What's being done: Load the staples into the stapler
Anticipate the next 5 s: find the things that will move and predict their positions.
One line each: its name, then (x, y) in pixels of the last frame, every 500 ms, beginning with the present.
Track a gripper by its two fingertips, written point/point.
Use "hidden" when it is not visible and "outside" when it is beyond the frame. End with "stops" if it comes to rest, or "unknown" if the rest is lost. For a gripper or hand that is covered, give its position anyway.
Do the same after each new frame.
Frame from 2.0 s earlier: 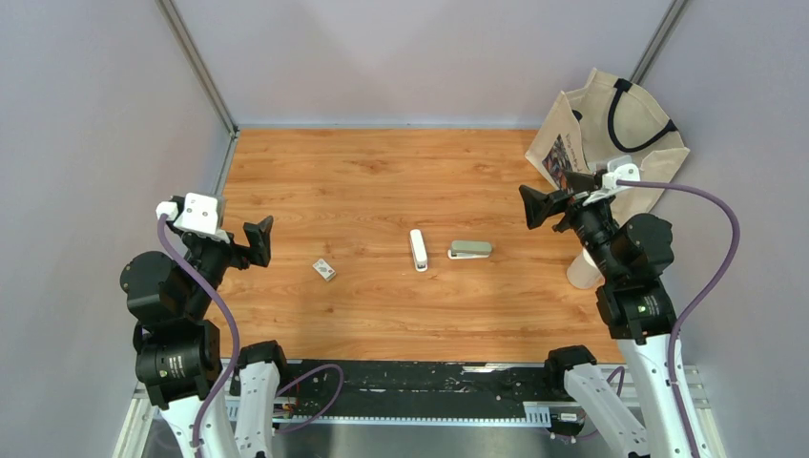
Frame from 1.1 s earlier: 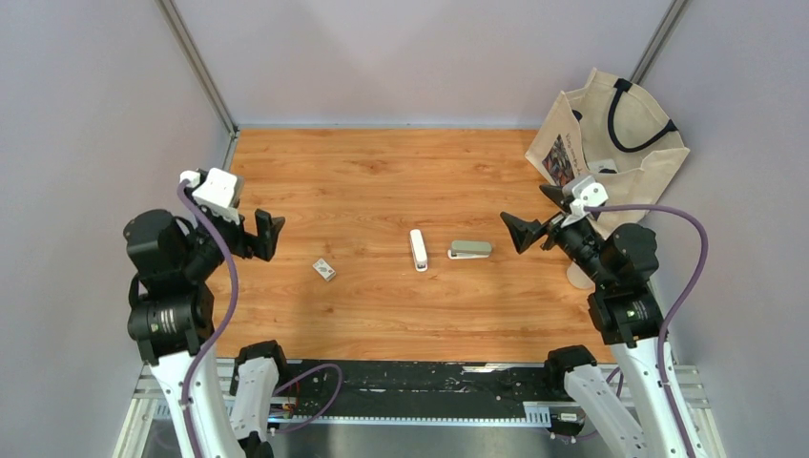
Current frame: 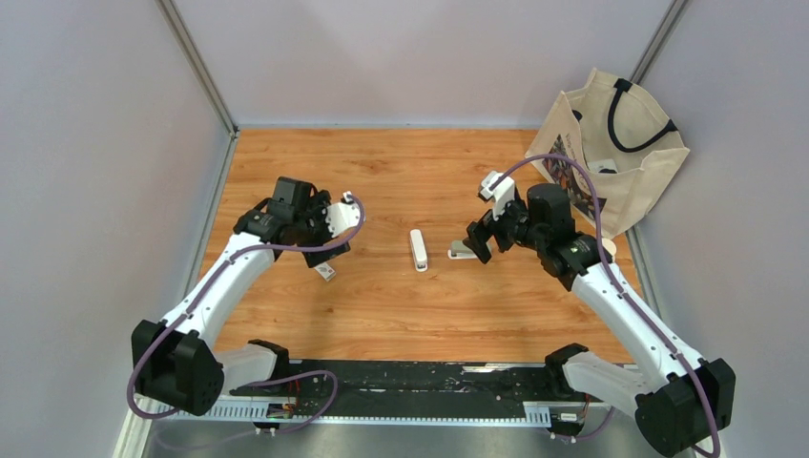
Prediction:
small white staple box: (324, 269) hidden hidden hidden hidden hidden (355, 281) (375, 282) (379, 293) stops
robot's left gripper: (318, 221)/(330, 253) (324, 237)/(318, 269) (329, 242)/(316, 268) (329, 251)/(316, 272) (327, 259)/(317, 275) (330, 270)/(323, 282) (343, 278)/(339, 287) (375, 279)/(372, 289) (387, 287)/(382, 305) (361, 252)/(363, 276) (352, 269)/(361, 278)
robot's right gripper: (464, 241)/(489, 213) (464, 244)/(488, 216) (462, 247)/(485, 217) (458, 250)/(480, 219) (458, 250)/(480, 219) (458, 250)/(480, 220) (457, 252)/(478, 221) (457, 251)/(479, 221) (458, 251)/(480, 220) (454, 255)/(474, 222) (399, 287)/(405, 251)

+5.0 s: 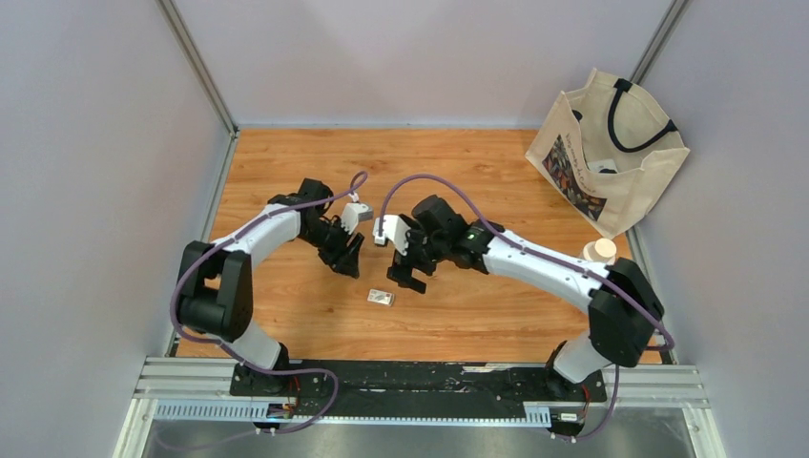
robot's left gripper: (351, 267)/(359, 276) (364, 280)/(370, 282) (366, 284)/(372, 284) (365, 285)/(371, 285) (365, 285)/(372, 285) (366, 284)/(372, 284) (367, 285)/(374, 284) (367, 285)/(374, 284) (368, 285)/(374, 284) (370, 285)/(376, 283) (374, 281)/(379, 278)
robot's right gripper: (400, 284)/(407, 248) (384, 294)/(389, 262) (379, 305)/(381, 275) (383, 305)/(384, 279) (384, 306)/(384, 285) (383, 300)/(384, 284) (381, 295)/(383, 280) stops

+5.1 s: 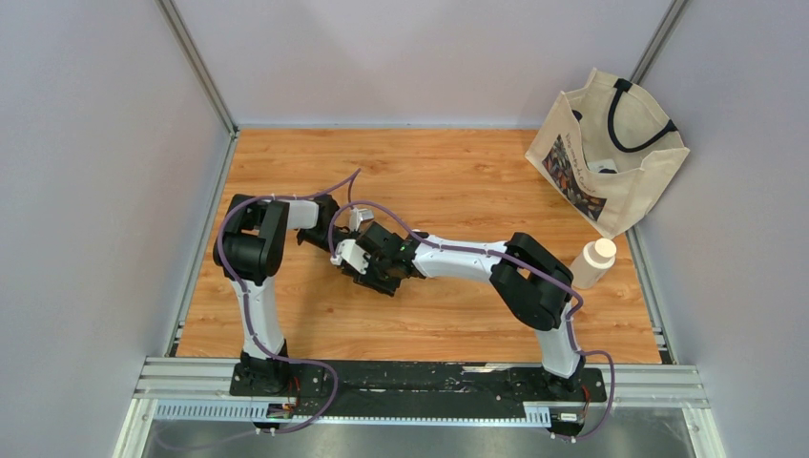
robot's right gripper: (381, 291)/(384, 280) (381, 290)/(384, 281) (381, 290)/(384, 281) (381, 290)/(384, 280) (381, 290)/(384, 280) (381, 289)/(384, 279) (380, 288)/(384, 278) (379, 287)/(383, 277) (373, 286)/(383, 259) (400, 299)/(407, 270) (399, 295)/(405, 271)

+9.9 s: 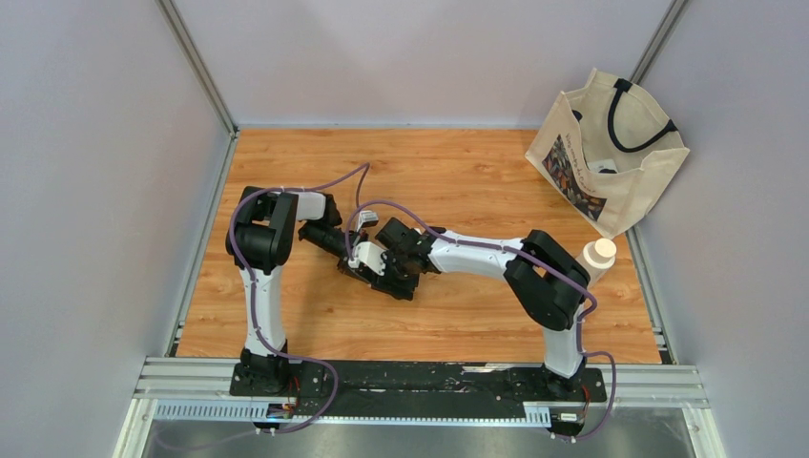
small white staple box: hidden (378, 281) (379, 280) (379, 280) (376, 280) hidden (370, 275) (371, 275) (360, 266) (331, 227) (326, 226)
robot's left gripper: (377, 283)/(377, 283) (376, 281)/(376, 281) (372, 279)/(372, 279) (368, 279)/(368, 279) (368, 279)/(368, 279) (369, 275)/(369, 275) (370, 274)/(370, 274) (369, 275)/(369, 275) (354, 266)/(354, 266) (328, 230)/(328, 230) (323, 226)/(330, 221)
robot's right gripper: (398, 296)/(401, 279) (401, 294)/(403, 282) (415, 294)/(417, 282) (425, 303)/(429, 277) (394, 290)/(400, 262) (390, 292)/(394, 270) (391, 284)/(393, 275) (402, 288)/(404, 279) (440, 303)/(441, 292) (487, 306)/(489, 295) (491, 307)/(493, 295)

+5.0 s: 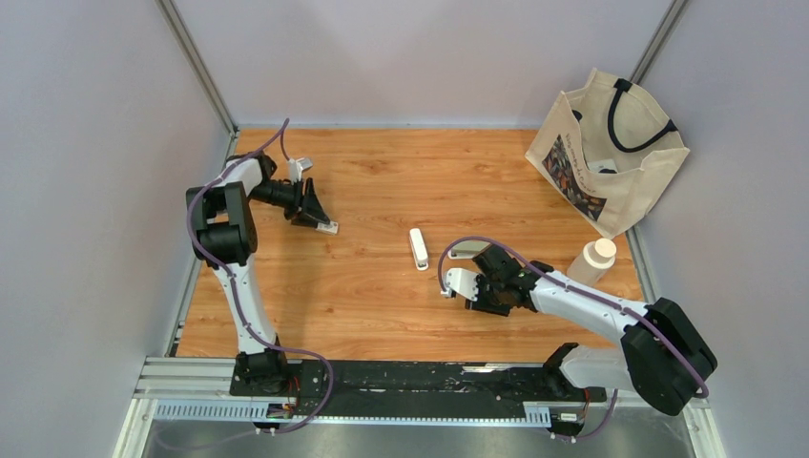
robot's left gripper: (323, 226)/(330, 221) (311, 225)/(323, 218) (313, 233)/(325, 226) (309, 230)/(323, 226) stops
robot's right gripper: (491, 307)/(493, 295) (500, 305)/(503, 279) (508, 293)/(518, 269) (495, 283)/(505, 271) (497, 292)/(505, 282) (498, 294)/(504, 287) (497, 296)/(501, 291) (499, 289)/(499, 289) stops

